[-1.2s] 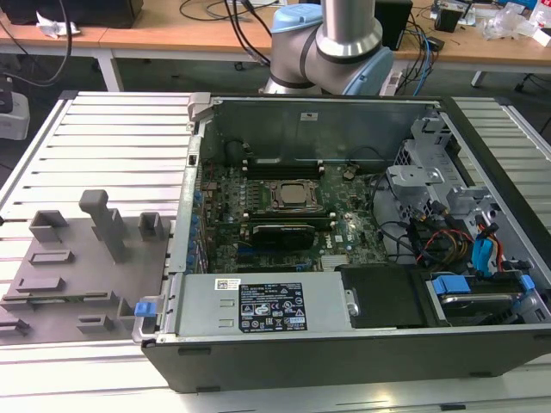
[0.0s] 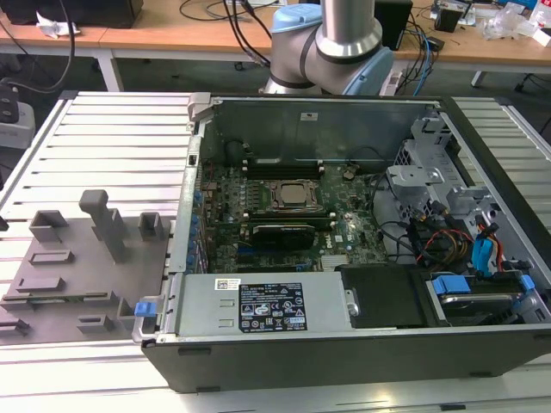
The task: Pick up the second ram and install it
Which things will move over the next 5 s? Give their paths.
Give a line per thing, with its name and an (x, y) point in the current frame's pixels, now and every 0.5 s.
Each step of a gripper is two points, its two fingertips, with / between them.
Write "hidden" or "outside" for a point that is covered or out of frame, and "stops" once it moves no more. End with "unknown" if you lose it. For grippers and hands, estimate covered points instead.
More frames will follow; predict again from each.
gripper: outside outside outside outside outside outside outside outside outside outside (3, 288)/outside

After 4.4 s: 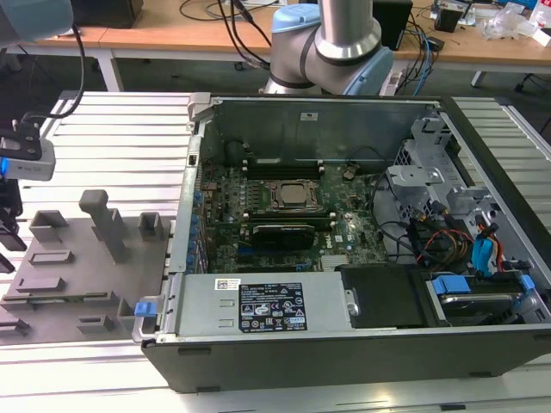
gripper: outside (2, 288)/outside (5, 290)/outside (4, 296)/outside (7, 298)/outside (12, 301)/(1, 323) (20, 305)/(10, 326) (30, 313)/(21, 334) (34, 318)/(25, 339) (40, 323)/(32, 343) (43, 324)/(35, 344)

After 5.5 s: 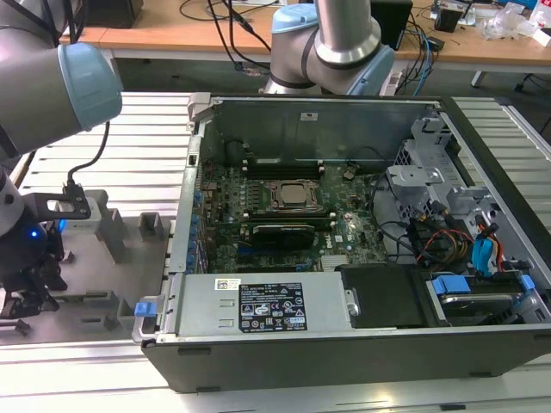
green RAM stick: (57, 299) (57, 299) (57, 298) (57, 298) (57, 297) (57, 297) (56, 296) (55, 295) (54, 294) (52, 292) (50, 289)
gripper: (40, 322)/(32, 342) (44, 322)/(37, 342) (44, 322)/(36, 342) (43, 323)/(36, 341) (40, 330)/(39, 333) (40, 331)/(39, 333) (40, 330)/(39, 333) (39, 329)/(38, 332) (37, 328)/(36, 331) (35, 326)/(34, 329) (32, 324)/(31, 326)

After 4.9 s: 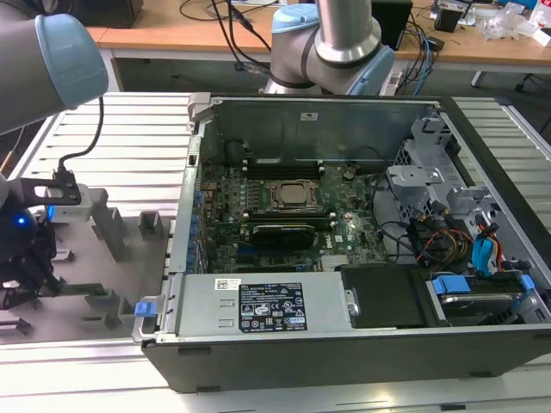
green RAM stick: (51, 291) (46, 284) (41, 277) (37, 272) (33, 266) (28, 260) (24, 255) (20, 251) (17, 246) (14, 243) (11, 240)
gripper: (32, 324)/(31, 327) (27, 320)/(26, 322) (15, 310)/(14, 313) (13, 308)/(12, 311) (7, 302)/(5, 305) outside outside outside outside outside outside

